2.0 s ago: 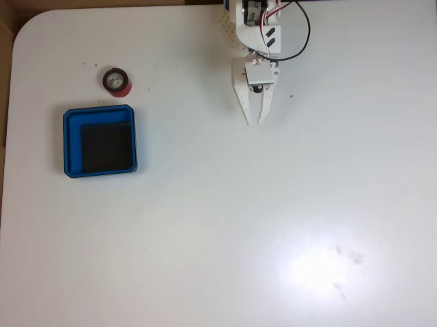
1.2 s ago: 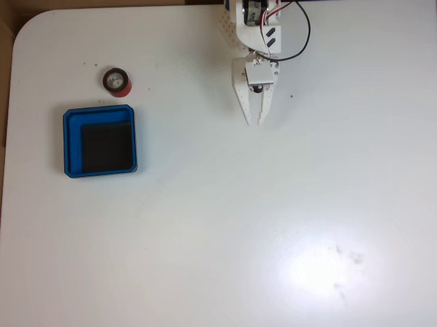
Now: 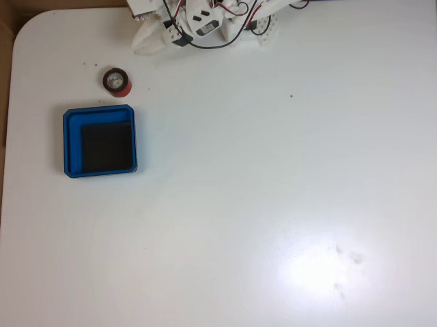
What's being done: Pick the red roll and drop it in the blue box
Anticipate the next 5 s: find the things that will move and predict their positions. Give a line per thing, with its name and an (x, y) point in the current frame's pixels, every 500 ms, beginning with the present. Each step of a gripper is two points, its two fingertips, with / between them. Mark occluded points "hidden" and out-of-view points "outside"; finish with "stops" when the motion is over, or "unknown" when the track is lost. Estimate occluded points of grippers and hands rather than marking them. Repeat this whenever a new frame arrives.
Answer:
gripper: (128, 45)/(128, 45) (127, 41)/(127, 41) (119, 39)/(119, 39) (100, 54)/(100, 54) (93, 67)/(90, 74) (96, 63)/(91, 72) (109, 62)/(104, 71) (105, 66)/(100, 76) (110, 69)/(106, 78) (110, 68)/(108, 73) (110, 68)/(110, 68)

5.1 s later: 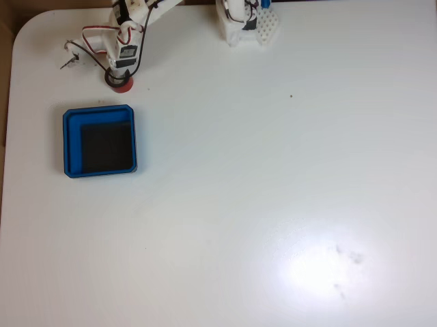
red tape roll: (119, 79) (98, 74) (99, 106) (100, 132) (103, 136) (107, 141) stops
gripper: (111, 68)/(111, 68) (88, 63)/(88, 63) (90, 94)/(90, 95) (88, 121)/(88, 121) (91, 126)/(91, 127) (91, 127)/(91, 131) (95, 107)/(95, 112) (127, 88)/(128, 92) (146, 84)/(148, 87) (168, 99)/(172, 101) (226, 123)/(232, 123)

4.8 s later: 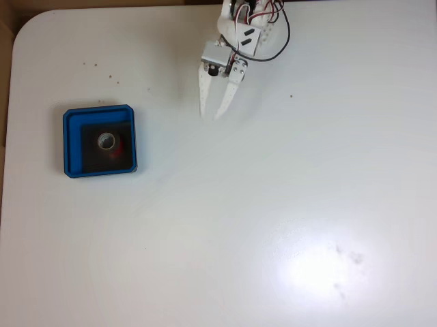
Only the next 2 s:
gripper: (202, 116)/(207, 117) (255, 125)/(261, 124) (256, 125)/(261, 124) (256, 124)/(256, 124) (256, 124)/(256, 124)

